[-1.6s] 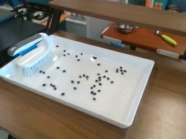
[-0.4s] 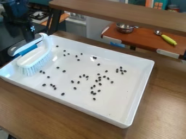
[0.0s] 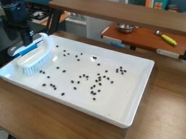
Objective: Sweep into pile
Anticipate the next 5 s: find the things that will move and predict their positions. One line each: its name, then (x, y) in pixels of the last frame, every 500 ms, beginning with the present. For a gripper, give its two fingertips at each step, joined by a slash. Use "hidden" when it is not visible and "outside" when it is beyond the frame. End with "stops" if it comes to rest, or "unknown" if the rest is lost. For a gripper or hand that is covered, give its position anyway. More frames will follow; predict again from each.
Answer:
white scrub brush with gray handle: (33, 55) (33, 55) (32, 55) (35, 55) (44, 62) (61, 71) (82, 80) (104, 89) (105, 85) (76, 62) (46, 39)
black beans: (86, 75) (86, 75) (86, 75) (86, 75) (88, 75) (94, 78) (103, 82) (113, 86) (119, 89) stops
black robot gripper: (28, 45)/(12, 39) (29, 49)/(17, 44) (30, 53)/(21, 49) (33, 55)/(26, 51) (41, 62)/(34, 58) (59, 72)/(50, 68) (83, 82)/(72, 78) (106, 93)/(93, 88) (108, 89)/(94, 84) (76, 63)/(65, 59) (44, 37)/(36, 35)

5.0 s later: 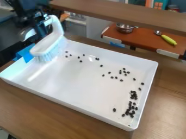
white scrub brush with gray handle: (46, 39) (39, 40) (36, 41) (37, 43) (42, 43) (48, 43) (53, 44) (66, 50) (84, 55) (103, 60) (108, 60)
black beans: (119, 89) (119, 89) (119, 89) (119, 89) (119, 89) (119, 88) (119, 88) (121, 88) (124, 89) (128, 89) (132, 90)
white rectangular tray: (85, 81) (85, 81) (85, 81) (85, 81) (85, 81) (85, 80) (86, 79) (87, 80) (88, 80) (89, 80) (90, 80)
black robot gripper: (44, 37)/(36, 35) (38, 37)/(31, 35) (36, 39)/(29, 36) (38, 41)/(30, 38) (43, 41)/(35, 39) (51, 43)/(42, 41) (57, 44)/(47, 43) (71, 50)/(61, 48) (89, 55)/(78, 53) (107, 61)/(96, 58) (112, 61)/(101, 58)

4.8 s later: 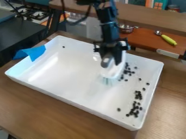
white scrub brush with gray handle: (113, 63) (101, 55) (89, 46) (77, 37) (59, 40) (48, 43) (43, 48) (46, 60) (62, 66) (100, 72) (129, 75)
black beans: (131, 90) (135, 91) (139, 93) (143, 94) stops
black robot gripper: (118, 64)/(107, 62) (103, 55)/(93, 52) (88, 45)/(79, 43) (74, 36)/(65, 34) (57, 39)/(49, 38) (48, 42)/(39, 40) (43, 47)/(35, 45) (47, 59)/(38, 57) (64, 66)/(55, 63) (107, 72)/(96, 69) (136, 75)/(123, 72)

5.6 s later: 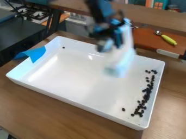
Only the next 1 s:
white scrub brush with gray handle: (118, 49) (84, 57) (50, 64)
black robot gripper: (119, 47)/(109, 45) (85, 55)/(75, 53) (50, 63)/(42, 62)

